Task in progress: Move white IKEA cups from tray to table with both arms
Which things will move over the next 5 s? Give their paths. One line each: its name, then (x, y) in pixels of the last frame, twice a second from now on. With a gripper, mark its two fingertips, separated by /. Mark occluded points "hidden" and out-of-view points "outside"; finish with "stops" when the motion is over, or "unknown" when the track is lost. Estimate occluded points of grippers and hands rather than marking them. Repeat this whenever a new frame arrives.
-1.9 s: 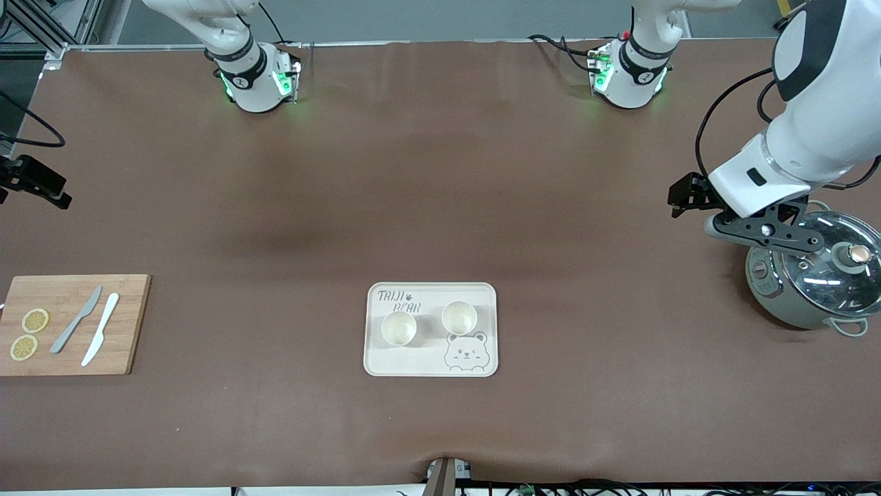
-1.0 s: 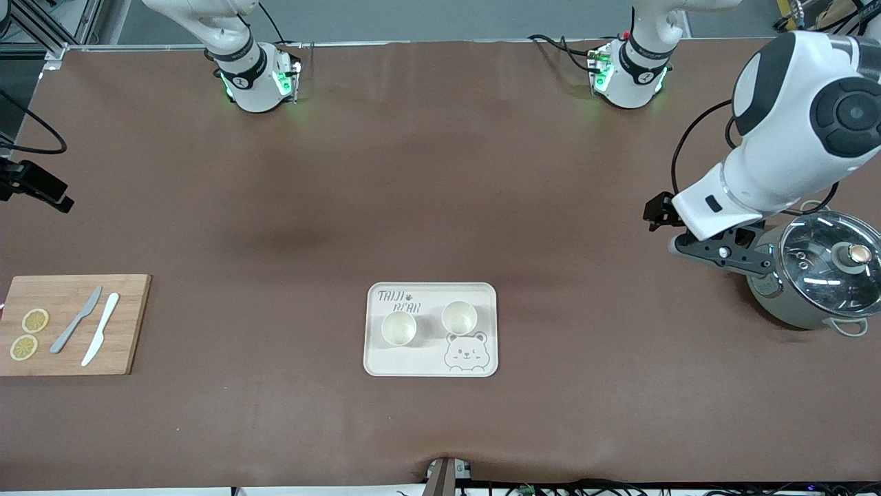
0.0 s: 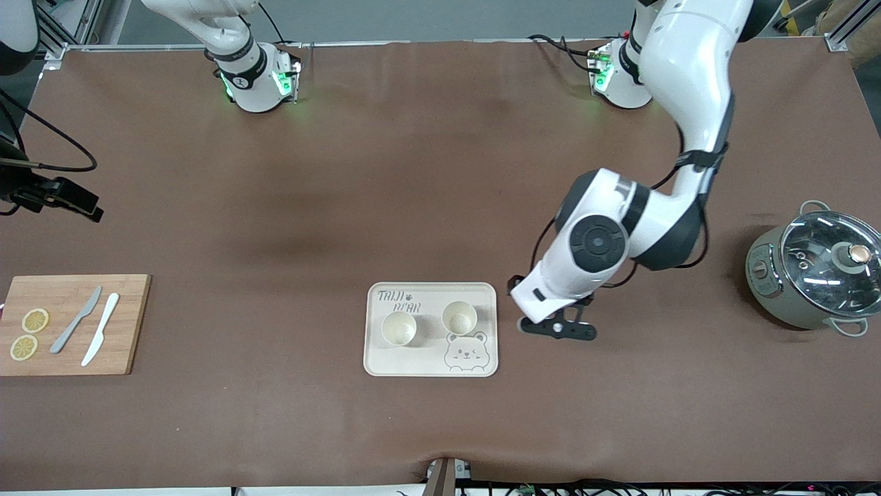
white cup: (399, 328) (399, 328) (399, 328) (399, 328) (399, 328) (399, 328) (399, 328) (399, 328) (397, 329) (393, 334) (374, 335)
white cup: (460, 317) (460, 317) (460, 317) (460, 317) (460, 317) (460, 317) (478, 313) (547, 276) (599, 230) (611, 221) (610, 227)
robot's left gripper: (518, 297)/(561, 302) (483, 305)/(524, 309) (458, 312)/(497, 316) (461, 324)/(500, 327) (460, 324)/(495, 325) (469, 324)/(476, 323) (486, 319)/(487, 319) (569, 282)/(571, 282) (613, 231)/(615, 232) (628, 229)/(629, 229) (623, 232)/(624, 233)
robot's right gripper: (45, 208)/(99, 216) (177, 268)/(222, 281) (288, 314)/(327, 331) (330, 314)/(367, 327) (347, 317)/(384, 328) (362, 314)/(399, 324) (366, 318)/(401, 327) (363, 320)/(400, 328) (374, 328)/(389, 332) (380, 333)/(381, 333) (372, 339)/(374, 339)

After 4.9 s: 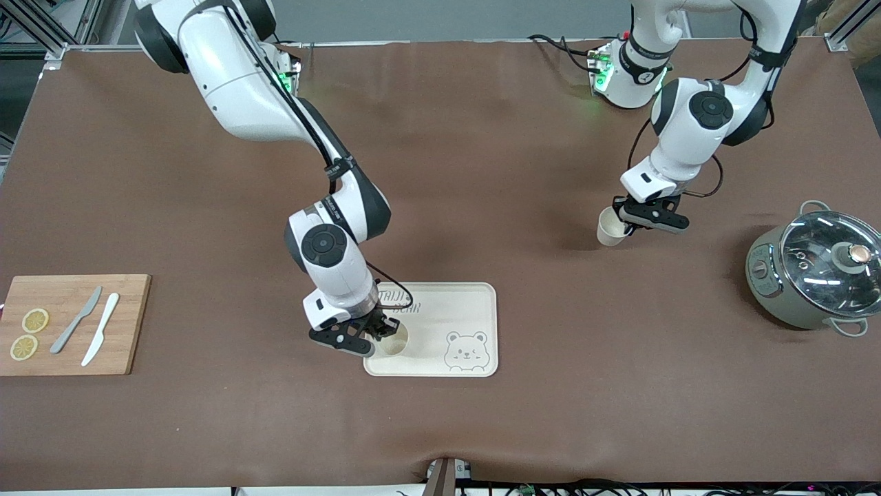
white cup: (390, 338) (308, 322) (237, 311) (185, 306) (209, 322) (213, 328) stops
white cup: (614, 226) (592, 230) (587, 237) (582, 244) stops
robot's left gripper: (626, 232)/(627, 233) (604, 236)/(606, 237) (596, 243)/(598, 243) (595, 250)/(596, 250) (594, 256)/(595, 256) (584, 255)/(606, 262) (588, 247)/(623, 258) (600, 243)/(639, 255) (633, 245)/(679, 261) (657, 236)/(708, 254) (674, 223)/(729, 241)
robot's right gripper: (378, 337)/(379, 337) (289, 321)/(290, 321) (146, 285)/(147, 285) (168, 309)/(170, 309) (192, 324)/(193, 324) (197, 329)/(199, 329) (189, 331)/(201, 332) (122, 314)/(161, 315) (32, 245)/(76, 247) (51, 248)/(94, 253) (56, 249)/(101, 257)

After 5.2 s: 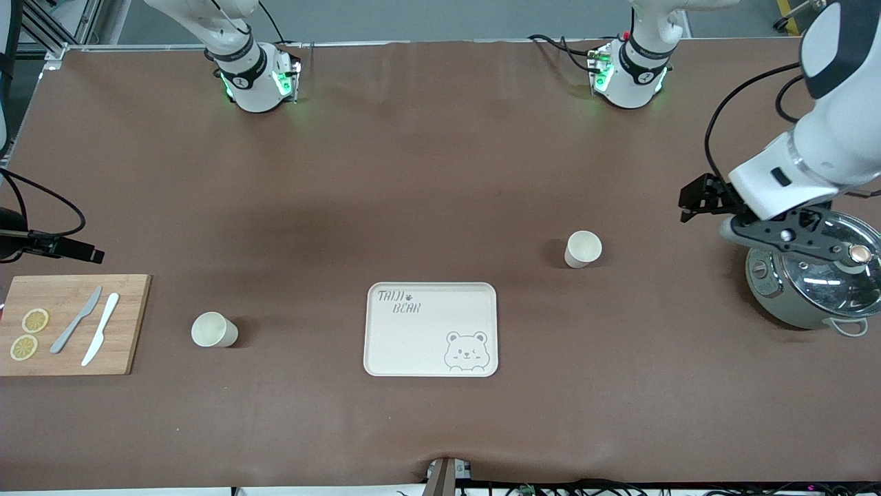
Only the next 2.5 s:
robot's left gripper: (684, 219)/(741, 235) (749, 219)/(809, 229) (752, 221)/(813, 230) (750, 205)/(812, 213) (735, 196)/(795, 206) (731, 197)/(790, 206)
robot's right gripper: (55, 250)/(100, 257) (49, 249)/(95, 257) (46, 252)/(92, 260) (44, 253)/(91, 261) (44, 253)/(89, 262) (37, 258)/(83, 267)

